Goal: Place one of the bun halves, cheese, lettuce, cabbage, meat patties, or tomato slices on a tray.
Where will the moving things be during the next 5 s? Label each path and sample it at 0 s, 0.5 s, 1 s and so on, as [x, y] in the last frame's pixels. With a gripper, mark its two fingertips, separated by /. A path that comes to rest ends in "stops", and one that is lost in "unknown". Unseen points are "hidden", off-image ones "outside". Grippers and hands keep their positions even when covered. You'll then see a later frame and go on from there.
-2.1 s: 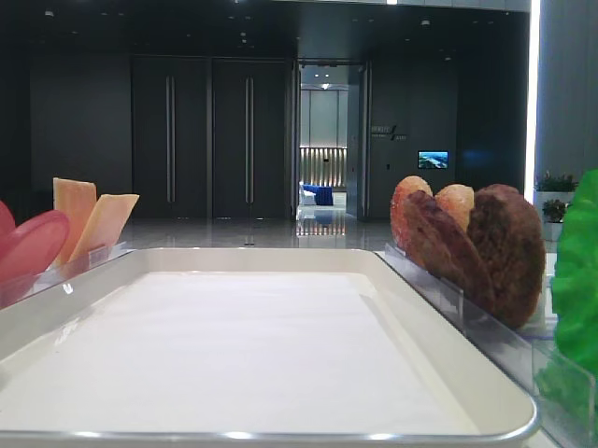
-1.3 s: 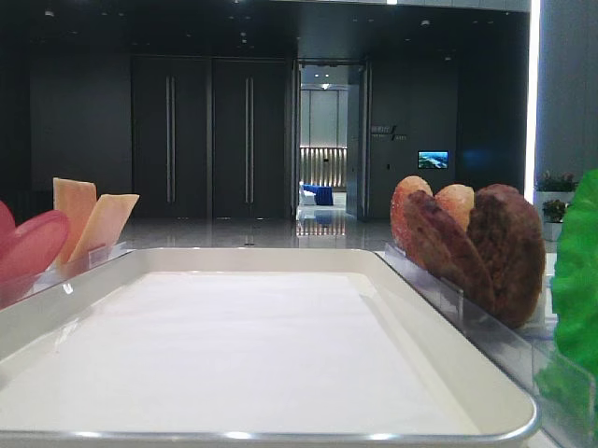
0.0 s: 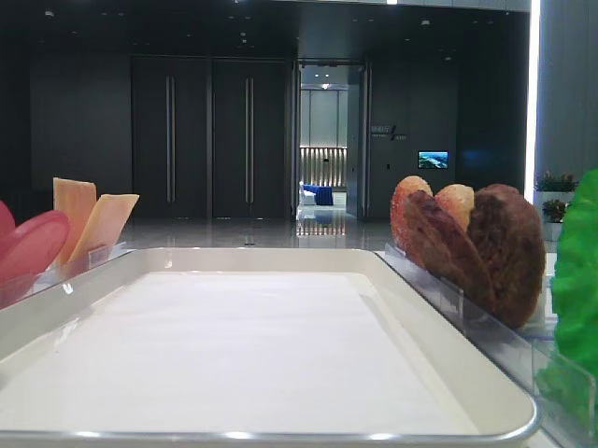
toasted bun half: hidden hidden hidden hidden hidden hidden hidden hidden [4, 149] [11, 107] [24, 140]
black robot gripper: outside outside outside outside outside outside outside outside [0, 82]/[13, 72] [0, 44]/[19, 32] [6, 91]/[37, 81]

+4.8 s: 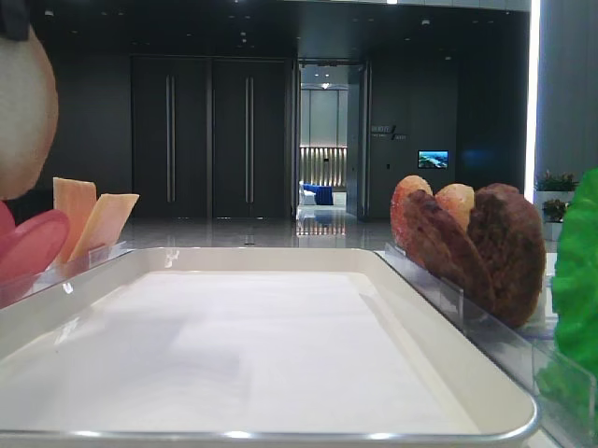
toasted bun half: [7, 110] [49, 156] [129, 138] [222, 158] [238, 204] [254, 250] [249, 263] [239, 267] [228, 280] [215, 300] [205, 317]
black robot gripper: [0, 49]/[16, 38] [24, 116]/[65, 105] [100, 102]/[139, 90] [187, 121]/[222, 109] [201, 165]/[236, 154] [216, 210]/[250, 198] [205, 228]/[244, 213] [189, 241]/[232, 220] [164, 206]/[214, 186] [134, 135]/[191, 119] [99, 73]/[168, 61]

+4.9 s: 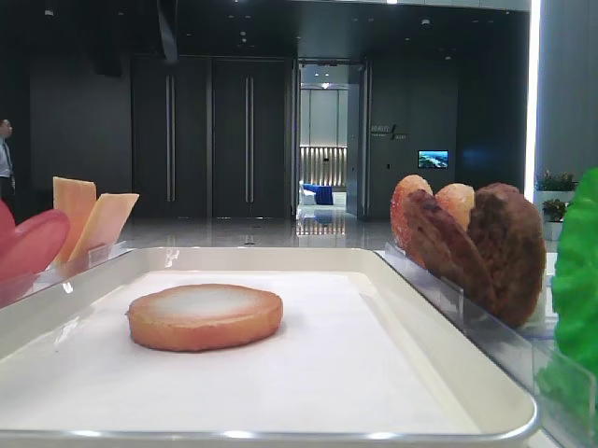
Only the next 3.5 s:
black robot gripper: [109, 75]/[171, 63] [44, 62]/[152, 54] outside outside outside outside outside outside

